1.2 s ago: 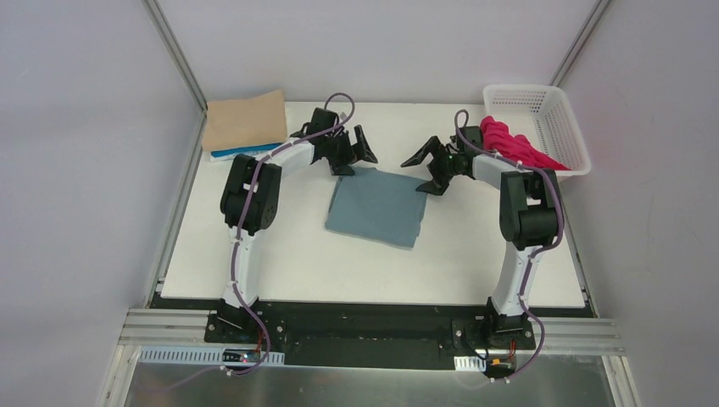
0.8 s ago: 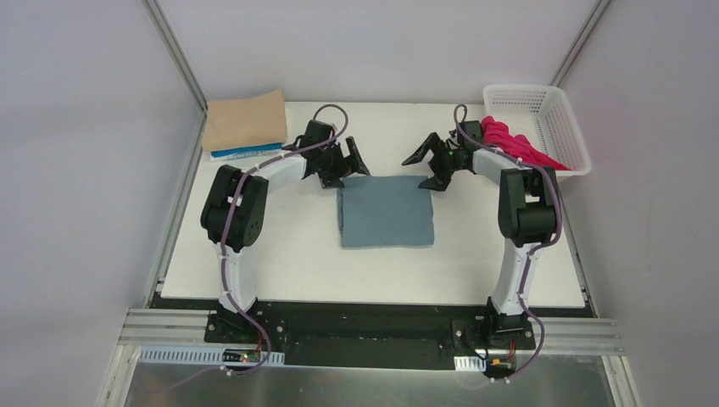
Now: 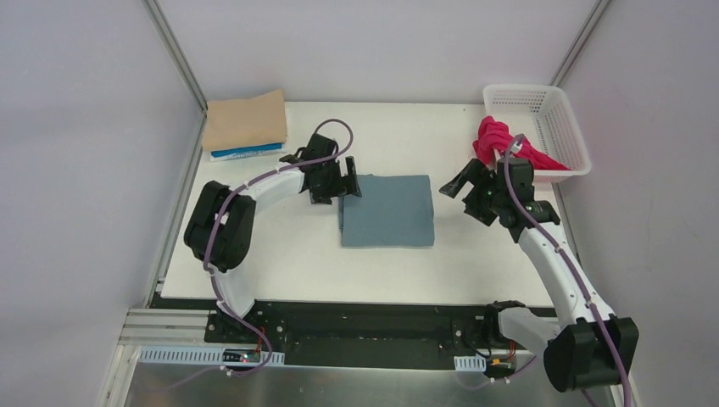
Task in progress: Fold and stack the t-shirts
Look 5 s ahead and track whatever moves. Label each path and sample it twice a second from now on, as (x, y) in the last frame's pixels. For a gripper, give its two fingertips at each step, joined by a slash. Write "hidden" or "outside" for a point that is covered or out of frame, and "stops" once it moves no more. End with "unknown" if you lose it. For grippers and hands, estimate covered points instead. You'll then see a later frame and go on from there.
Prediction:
grey-blue folded t-shirt: (385, 211) (385, 211) (388, 210) (356, 177) (324, 144) (295, 117) (287, 107) (274, 98) (258, 105) (249, 112) (246, 117)
robot's left gripper: (333, 201)/(361, 194) (339, 203)/(362, 199) (357, 199)/(358, 199) (338, 167)/(340, 167) (297, 118)/(299, 118) (278, 90)/(280, 90) (273, 72)/(275, 73) (263, 63)/(265, 64) (224, 76)/(226, 77) (217, 94)/(219, 94) (209, 90)/(222, 91)
robot's right gripper: (442, 190)/(465, 209) (446, 194)/(470, 212) (448, 197)/(474, 215) (451, 203)/(478, 219) (457, 195)/(484, 211) (452, 201)/(480, 216) stops

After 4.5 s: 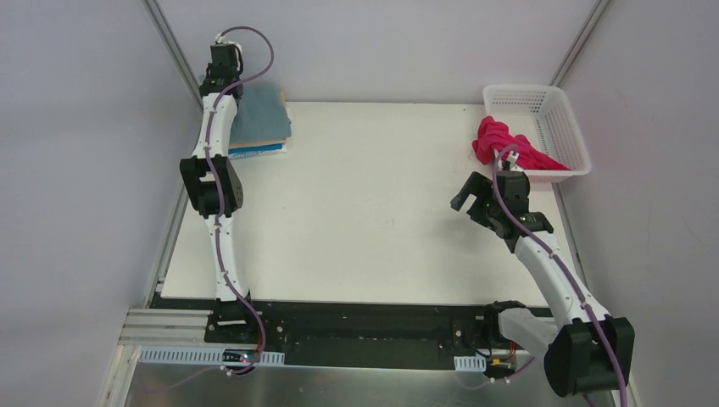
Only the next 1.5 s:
robot's left gripper: (216, 93)/(219, 94) (205, 90)/(226, 91) (217, 84)/(250, 84) (247, 115)/(282, 106)

